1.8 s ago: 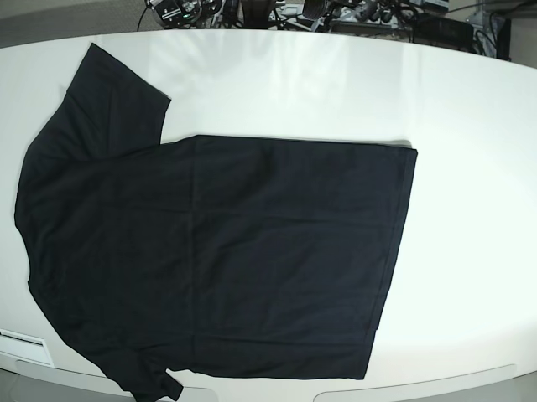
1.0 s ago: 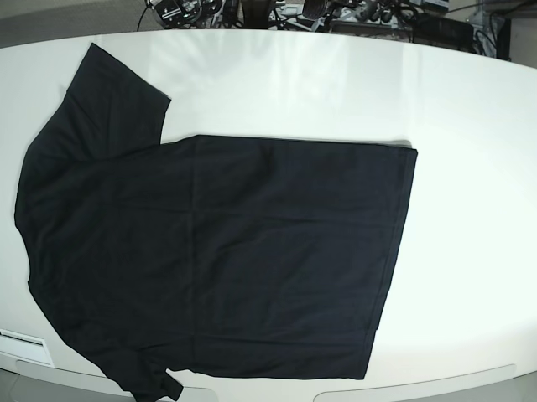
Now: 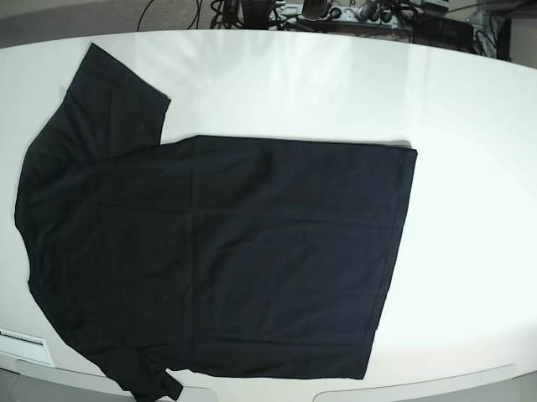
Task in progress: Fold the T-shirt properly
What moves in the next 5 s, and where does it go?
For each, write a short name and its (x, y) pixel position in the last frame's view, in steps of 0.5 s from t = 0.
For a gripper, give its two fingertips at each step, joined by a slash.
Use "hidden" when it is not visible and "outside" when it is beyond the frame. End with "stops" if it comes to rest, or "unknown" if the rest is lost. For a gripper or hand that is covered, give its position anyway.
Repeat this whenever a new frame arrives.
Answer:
black T-shirt: (200, 240) (200, 240) (200, 240) (200, 240) (200, 240) (200, 240) (199, 240) (199, 242) (209, 215) (218, 179) (218, 183)
robot's left gripper: outside outside outside (400, 87)/(399, 87) (404, 129)/(404, 128) (377, 155)/(373, 129) (370, 151)/(370, 145) (370, 150)/(370, 148) (386, 115)/(386, 113) (399, 43)/(399, 41) (391, 108)/(391, 107)
robot's right gripper: outside outside (153, 1)/(152, 1) (157, 51)/(155, 52) (156, 103)/(155, 104) (146, 89)/(145, 90) (154, 79)/(126, 96) (141, 95)/(120, 108) (111, 84)/(109, 86) (83, 33)/(80, 35) (68, 87)/(65, 89)

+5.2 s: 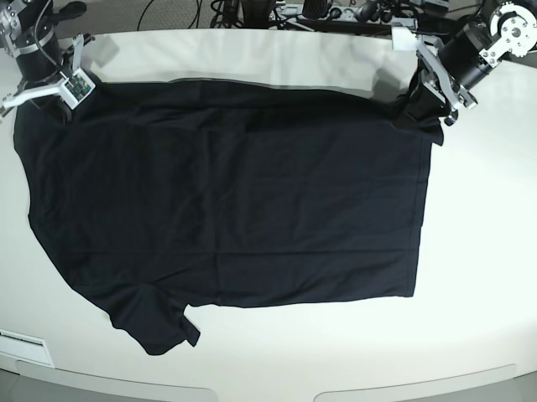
black T-shirt: (216, 196) (216, 201) (215, 202) (213, 204) (212, 205) (210, 208) (210, 201) (213, 153) (214, 139) stops
robot's left gripper: (387, 115)/(387, 114) (380, 141)/(380, 139) (382, 147)/(382, 146) (387, 168)/(386, 166) (389, 172)/(386, 170) (371, 190)/(370, 189) (336, 163)/(335, 162) (352, 110)/(351, 109) (354, 86)/(354, 85) (360, 118)/(360, 117) (443, 236)/(443, 236)
robot's right gripper: (74, 120)/(71, 122) (85, 152)/(82, 155) (76, 170)/(73, 172) (75, 184)/(72, 187) (83, 205)/(73, 212) (86, 185)/(84, 185) (107, 155)/(106, 155) (98, 83)/(97, 84) (92, 75)/(91, 76) (82, 104)/(68, 113) (79, 113)/(66, 121)

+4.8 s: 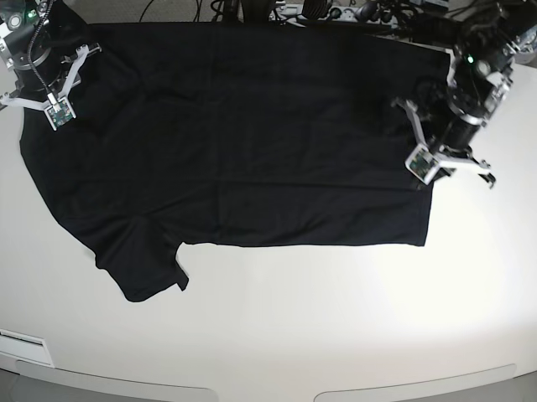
black T-shirt: (218, 139) (218, 139) (218, 139) (218, 139) (218, 138) (218, 137) (218, 136) (217, 129) (217, 118) (222, 103) (216, 98)
robot's left gripper: (404, 182)/(404, 182) (439, 237)/(436, 237) (396, 234)/(382, 236) (391, 229)/(390, 229) (390, 228)/(389, 228) (389, 227)/(389, 227) (388, 236)/(388, 236) (394, 229)/(393, 229) (401, 216)/(400, 215) (417, 180)/(417, 179) (415, 135)/(414, 135)
robot's right gripper: (79, 113)/(66, 121) (79, 114)/(65, 122) (80, 117)/(66, 125) (68, 226)/(45, 233) (63, 267)/(50, 259) (107, 258)/(96, 255) (94, 275)/(92, 275) (89, 231)/(88, 232) (83, 217)/(81, 218) (82, 183)/(81, 185) (84, 166)/(82, 167)

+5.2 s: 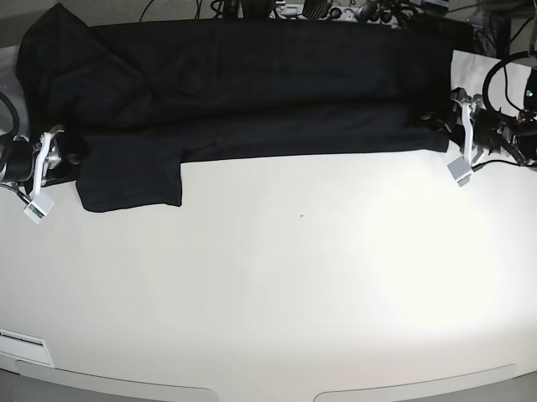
black T-shirt: (214, 95) (214, 95) (216, 94) (218, 92) (221, 90) (222, 90) (222, 90) (222, 90) (222, 90) (225, 93) (208, 105)
robot's left gripper: (416, 122)/(407, 108) (413, 115)/(403, 100) (412, 115)/(403, 101) (412, 117)/(402, 103) (411, 118)/(401, 104) (411, 118)/(401, 104) (411, 118)/(401, 104) (411, 118)/(401, 104) (411, 118)/(402, 104) (419, 149)/(408, 134) (422, 164)/(411, 148)
robot's right gripper: (89, 159)/(75, 172) (100, 204)/(78, 215) (123, 202)/(104, 208) (117, 198)/(116, 199) (153, 119)/(152, 122) (149, 72)/(148, 75) (101, 79)/(100, 82) (107, 66)/(94, 86) (119, 90)/(118, 91) (114, 119)/(113, 120) (111, 148)/(110, 149)

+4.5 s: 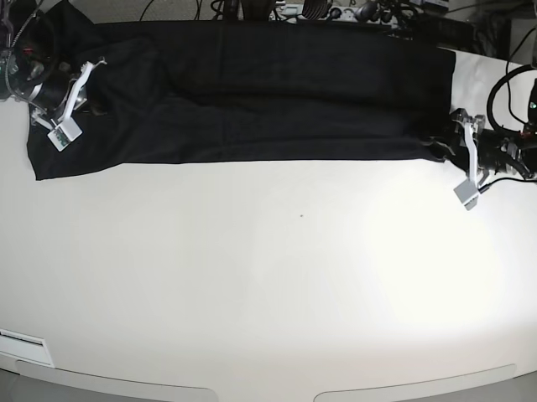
black T-shirt: (225, 93) (208, 105) (191, 118) (174, 130) (174, 130) (174, 130) (174, 130) (174, 129) (174, 129) (172, 129) (178, 131)
robot's left gripper: (419, 149)/(408, 134) (422, 164)/(411, 148) (460, 214)/(446, 202) (440, 203)/(428, 193) (407, 140)/(397, 136) (370, 145)/(360, 144) (369, 146)/(356, 144) (397, 133)/(373, 134) (401, 135)/(378, 140) (349, 134)/(329, 137) (322, 132)/(318, 132)
robot's right gripper: (114, 119)/(113, 120) (111, 148)/(110, 149) (67, 153)/(66, 153) (31, 197)/(5, 195) (10, 176)/outside (10, 176)/outside (10, 176)/outside (10, 169)/outside stops

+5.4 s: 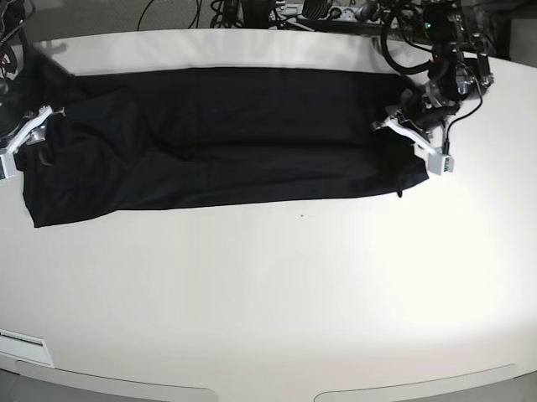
black T-shirt: (207, 139) (205, 141) (188, 148) (166, 149) (148, 151) (147, 151) (145, 152) (149, 150) stops
robot's left gripper: (371, 153)/(369, 153) (371, 153)/(369, 153) (335, 146)/(334, 144) (293, 167)/(291, 165) (243, 168)/(241, 167) (239, 183)/(230, 175) (229, 180)/(211, 163) (241, 185)/(216, 173) (189, 144)/(177, 118) (200, 143)/(200, 143) (245, 185)/(244, 185)
robot's right gripper: (54, 171)/(30, 177) (101, 165)/(100, 165) (106, 161)/(105, 161) (109, 158)/(108, 158) (109, 157)/(108, 157) (110, 156)/(109, 156) (112, 155)/(108, 157) (117, 152)/(113, 154) stops

